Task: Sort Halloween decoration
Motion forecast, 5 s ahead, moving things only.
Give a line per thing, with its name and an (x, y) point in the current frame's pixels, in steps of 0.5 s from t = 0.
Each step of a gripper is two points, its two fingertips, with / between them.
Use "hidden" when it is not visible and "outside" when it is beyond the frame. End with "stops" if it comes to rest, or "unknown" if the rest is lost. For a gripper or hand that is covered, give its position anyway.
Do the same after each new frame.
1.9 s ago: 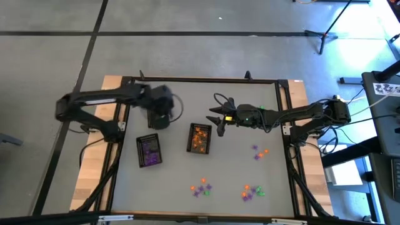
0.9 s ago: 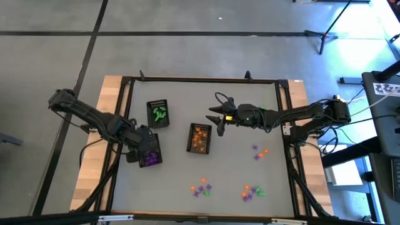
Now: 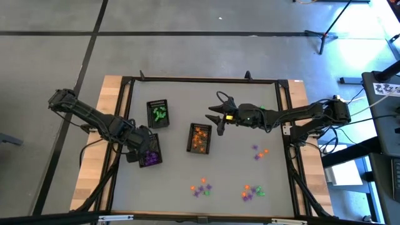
robot's left gripper: (138, 144)/(138, 144) (139, 144)/(139, 144) (138, 146)/(138, 146) (139, 154)/(139, 156) (144, 154)/(142, 161) (150, 150)/(148, 158) (154, 143)/(151, 151) stops
robot's right gripper: (205, 115)/(209, 108) (206, 116)/(209, 109) (206, 115)/(209, 108) (206, 115)/(209, 108) (206, 117)/(209, 110) (227, 116)/(232, 111) (242, 108)/(248, 104) (257, 107)/(263, 105) (258, 109)/(264, 107) (260, 108)/(261, 107) (251, 103)/(251, 103)

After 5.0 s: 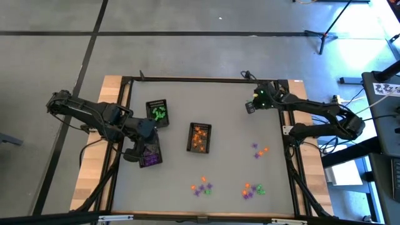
robot's left gripper: (155, 145)/(151, 152) (156, 145)/(152, 152) (156, 145)/(152, 152) (155, 145)/(152, 153) (155, 145)/(151, 153) (154, 143)/(151, 150) (145, 138)/(143, 146) stops
robot's right gripper: (251, 103)/(251, 103) (226, 101)/(226, 101) (237, 107)/(240, 104) (236, 113)/(239, 111) (230, 106)/(230, 105) (192, 99)/(193, 98) (162, 105)/(163, 103) (161, 111)/(163, 106) (191, 102)/(193, 96) (228, 111)/(231, 106) (250, 140)/(254, 136)

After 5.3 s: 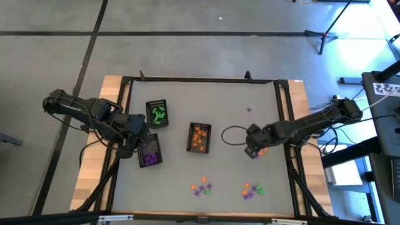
robot's left gripper: (146, 141)/(143, 149) (146, 141)/(143, 149) (146, 141)/(144, 149) (147, 141)/(144, 149) (149, 141)/(146, 149) (153, 134)/(152, 142) (158, 132)/(157, 141) (184, 142)/(181, 151) (192, 147)/(189, 156) (192, 148)/(188, 156) (189, 151)/(189, 151)
robot's right gripper: (251, 146)/(255, 142) (250, 150)/(254, 145) (255, 149)/(259, 145) (253, 145)/(253, 145) (233, 145)/(233, 144) (208, 141)/(208, 141) (194, 149)/(194, 149) (188, 152)/(188, 152) stops

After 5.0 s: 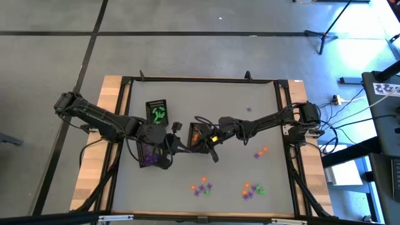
purple toy spider: (188, 151) (184, 141) (161, 145) (148, 148) hidden hidden hidden hidden hidden (148, 151) (148, 151)
purple toy spider: (249, 109) (249, 109) (249, 109) (249, 109) (249, 109) hidden hidden hidden hidden (218, 112) (206, 119)
robot's left gripper: (189, 150)/(189, 151) (183, 140)/(183, 140) (153, 140)/(153, 140) (149, 141)/(149, 144) (158, 135)/(159, 140) (166, 147)/(165, 152) (163, 145)/(163, 151) (164, 145)/(163, 150) (164, 145)/(163, 151) (165, 143)/(164, 148) (170, 129)/(171, 134)
robot's right gripper: (188, 153)/(188, 152) (190, 154)/(188, 150) (189, 153)/(187, 147) (188, 152)/(187, 146) (203, 141)/(203, 134) (236, 111)/(241, 106) (247, 105)/(252, 103) (248, 110)/(253, 109) (248, 109)/(248, 109) (229, 105)/(229, 105) (208, 117)/(208, 117)

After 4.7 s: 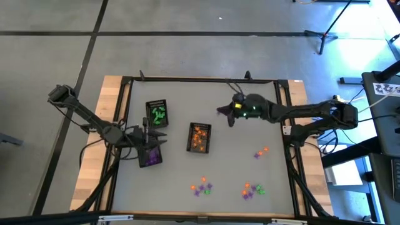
purple toy spider: (218, 112) (196, 124) (177, 128) (173, 130) (172, 130) (171, 130) (169, 131) hidden (150, 148) stops
robot's left gripper: (167, 136)/(167, 141) (173, 129)/(174, 133) (173, 129)/(174, 133) (170, 126)/(172, 129) (172, 128)/(173, 131) (172, 130)/(173, 131) (169, 131)/(169, 131) (147, 151)/(147, 151) (145, 151)/(145, 151) (147, 149)/(147, 149) (148, 146)/(148, 149)
robot's right gripper: (217, 109)/(217, 109) (196, 121)/(196, 121) (173, 126)/(173, 126) (172, 128)/(172, 128) (171, 126)/(171, 126) (171, 127)/(171, 127) (174, 132)/(175, 127) (185, 130)/(186, 125) stops

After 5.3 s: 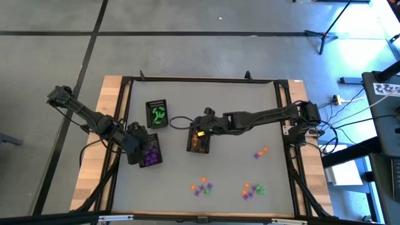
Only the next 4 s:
orange toy pumpkin: (266, 149) (266, 149) (266, 149) hidden hidden hidden hidden hidden (196, 141)
robot's left gripper: (148, 145)/(148, 149) (161, 138)/(161, 142) (167, 138)/(167, 142) (167, 133)/(167, 137) (166, 140)/(165, 144) (168, 157)/(166, 161) (165, 171)/(163, 174) (162, 176)/(160, 180) (163, 176)/(160, 180)
robot's right gripper: (192, 132)/(194, 126) (217, 126)/(220, 120) (252, 142)/(255, 139) (264, 144)/(268, 141) (265, 146)/(270, 144) (261, 150)/(263, 149) (245, 146)/(245, 145) (202, 133)/(202, 132) (196, 139)/(198, 138)

